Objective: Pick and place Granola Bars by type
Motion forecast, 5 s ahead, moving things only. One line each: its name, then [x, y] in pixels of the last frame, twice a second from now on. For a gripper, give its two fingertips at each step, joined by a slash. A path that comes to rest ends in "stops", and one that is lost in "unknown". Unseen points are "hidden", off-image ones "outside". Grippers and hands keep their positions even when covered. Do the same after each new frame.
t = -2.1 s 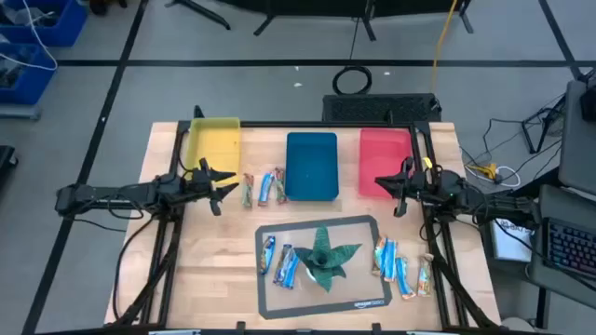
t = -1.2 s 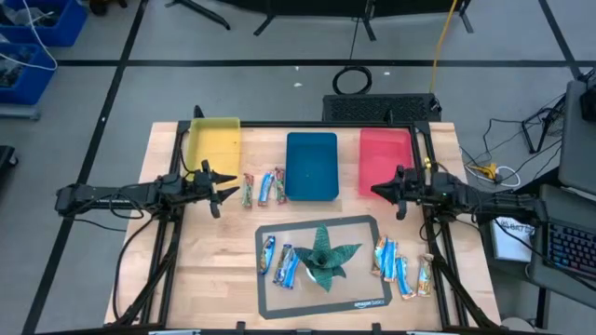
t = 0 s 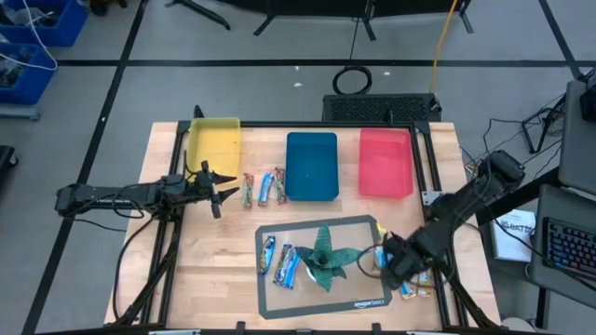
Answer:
blue granola bar: [425, 275] hidden [425, 275] [418, 271] [404, 261] [395, 248] [395, 244] [395, 243] [386, 238] [373, 196] [385, 154]
blue granola bar: [379, 256] [379, 256] [379, 256] [379, 256] [376, 254] [373, 252] stops
robot's right gripper: [408, 275]/[408, 275] [425, 293]/[425, 293] [435, 286]/[435, 286] [426, 279]/[426, 279] [404, 260]/[404, 260] [414, 249]/[415, 249] [398, 246]/[408, 241] [394, 249]/[403, 246] [387, 243]/[387, 243] [373, 200]/[373, 199] [385, 158]/[385, 158]

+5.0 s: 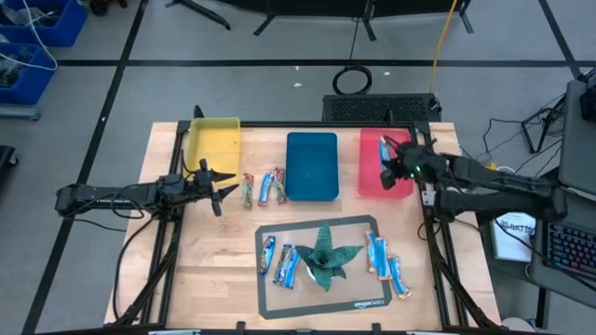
blue granola bar: [385, 154] [386, 159] [379, 165] stops
blue granola bar: [372, 251] [372, 251] [372, 251] [372, 251] [372, 251] [372, 251] [368, 246] [365, 215] [380, 172] [392, 162] [387, 163]
robot's right gripper: [385, 158]/[385, 158] [387, 160]/[390, 159] [367, 182]/[371, 178] [369, 226]/[372, 223] [374, 244]/[377, 241] [372, 244]/[375, 241] [367, 238]/[367, 238] [360, 208]/[360, 208] [397, 156]/[397, 156] [404, 147]/[404, 147] [385, 162]/[389, 159]

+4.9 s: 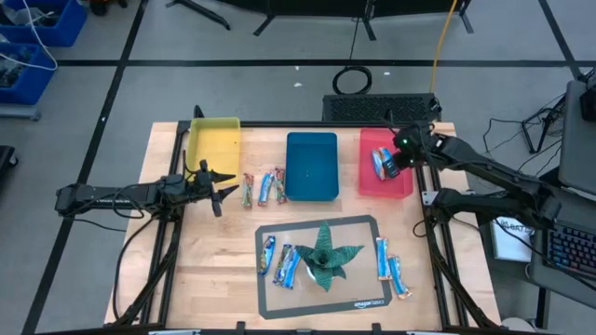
blue granola bar: [383, 259] [383, 259] [383, 259] [383, 259] [381, 257] [373, 250] [364, 243] [361, 225] [367, 191] [372, 168] [371, 167]
robot's right gripper: [394, 155]/[398, 152] [375, 201]/[377, 198] [378, 240]/[381, 237] [381, 245]/[385, 241] [381, 248]/[385, 244] [381, 250]/[385, 247] [372, 242]/[372, 242] [365, 211]/[365, 211] [382, 158]/[382, 158] [376, 159]/[378, 157] [368, 214]/[369, 210]

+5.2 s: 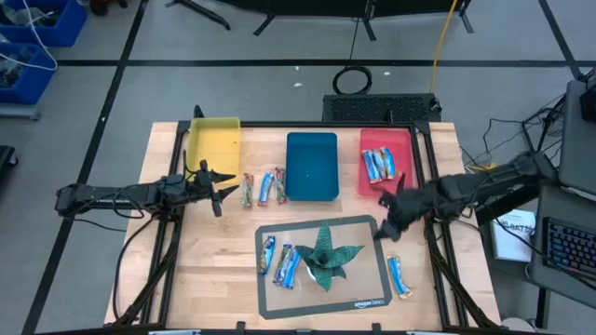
blue granola bar: [398, 276] [398, 276] [399, 279] [384, 272] [370, 265] [374, 214] [393, 172] [397, 172] stops
robot's right gripper: [375, 236]/[377, 232] [395, 261]/[400, 258] [391, 267]/[396, 264] [394, 268]/[396, 267] [368, 259]/[368, 259] [378, 203]/[378, 203] [402, 149]/[402, 149] [400, 159]/[400, 159] [396, 159]/[401, 157] [365, 175]/[367, 166] [379, 172]/[382, 163]

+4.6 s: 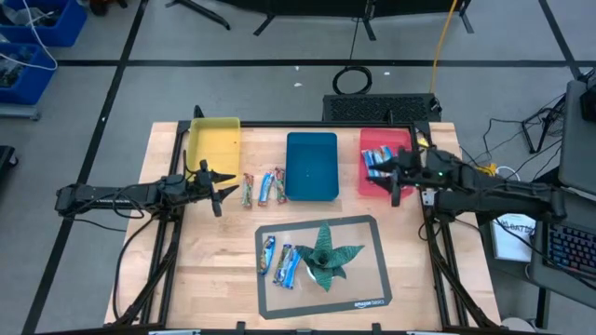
robot's left gripper: [236, 177]/[239, 186] [236, 177]/[239, 186] [236, 177]/[239, 186] [236, 177]/[239, 186] [238, 184]/[241, 192] [242, 191]/[248, 196] [245, 196]/[252, 200] [250, 201]/[251, 202] [229, 171]/[230, 172] [195, 166]/[196, 166] [200, 165]/[201, 165]
robot's right gripper: [369, 173]/[371, 164] [381, 172]/[383, 163] [379, 175]/[382, 166] [376, 179]/[378, 170] stops

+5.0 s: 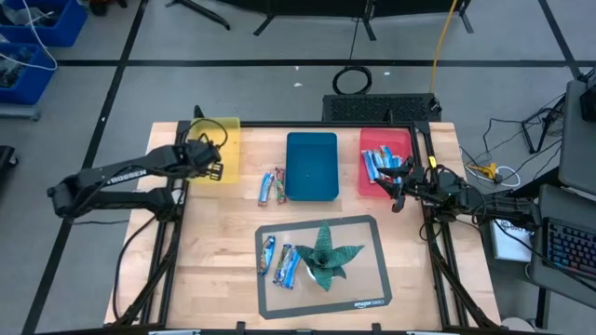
blue red-tipped granola bar: [265, 189] [265, 189] [265, 189] [265, 189] [265, 189] [264, 187] [264, 188] [269, 184] [239, 160] [221, 146] hidden
robot's left gripper: [200, 165]/[201, 165] [215, 165]/[222, 167] [254, 183]/[259, 188] [256, 191]/[262, 195] [263, 194]/[268, 198] [258, 189]/[264, 193] [259, 193]/[260, 195] [266, 191]/[266, 191] [243, 172]/[243, 172] [204, 159]/[204, 159] [200, 169]/[201, 169]

